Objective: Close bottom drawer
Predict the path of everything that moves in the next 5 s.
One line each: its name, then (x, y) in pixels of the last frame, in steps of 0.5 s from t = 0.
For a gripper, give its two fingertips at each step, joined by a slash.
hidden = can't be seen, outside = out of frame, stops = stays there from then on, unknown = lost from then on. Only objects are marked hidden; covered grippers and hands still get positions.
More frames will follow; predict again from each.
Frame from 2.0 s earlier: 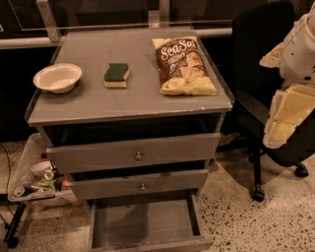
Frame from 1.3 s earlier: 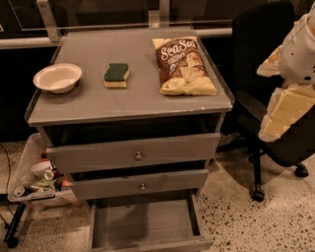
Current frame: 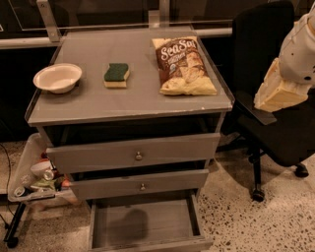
robot gripper with yellow fingers: (255, 102)/(256, 107) (242, 134)/(243, 139) (221, 180)/(222, 184) (221, 195)/(223, 200) (216, 204)/(217, 208) (196, 236)/(198, 239) (183, 250)/(184, 250) (183, 250)/(184, 250) (182, 250)/(183, 250) stops

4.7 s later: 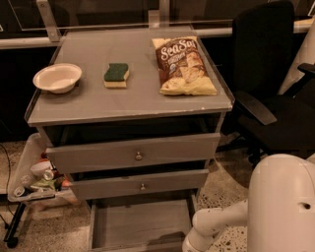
gray wooden drawer: (146, 223) (146, 223) (146, 223) (146, 223) (146, 223) (146, 223) (145, 222) (145, 218) stops
robot gripper with yellow fingers: (180, 250)/(181, 250) (179, 250)/(180, 250) (179, 250)/(180, 250) (178, 250)/(179, 250) (178, 250)/(179, 250) (178, 250)/(179, 250) (178, 247)/(177, 250) (180, 241)/(177, 250) (180, 243)/(177, 250) (178, 248)/(178, 250) (176, 247)/(177, 250)

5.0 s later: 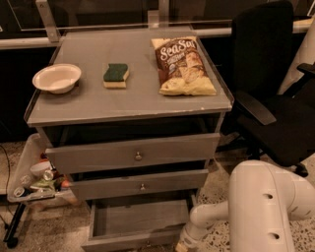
gray wooden drawer: (145, 217) (145, 216) (145, 216) (145, 216) (144, 213) (144, 208) stops
robot gripper with yellow fingers: (176, 247)/(177, 250) (175, 240)/(176, 243) (175, 238)/(176, 241) (175, 238)/(176, 241) (177, 234)/(174, 245) (178, 228)/(172, 250) (178, 229)/(172, 250) (176, 235)/(174, 244) (174, 234)/(174, 236) (171, 227)/(172, 230) (170, 224)/(171, 227)

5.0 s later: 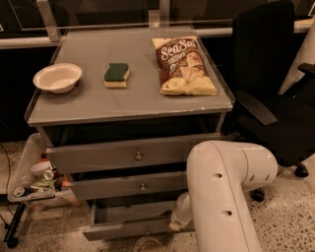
gray wooden drawer: (144, 207) (144, 207) (143, 203) (143, 198) (143, 196) stops
robot gripper with yellow fingers: (170, 224)/(171, 227) (170, 224)/(171, 227) (172, 220)/(169, 232) (174, 213)/(166, 240) (174, 214)/(166, 239) (172, 219)/(169, 234) (170, 224)/(171, 228) (169, 220)/(170, 222) (170, 215)/(171, 218) (170, 212)/(171, 215) (170, 212)/(171, 215)

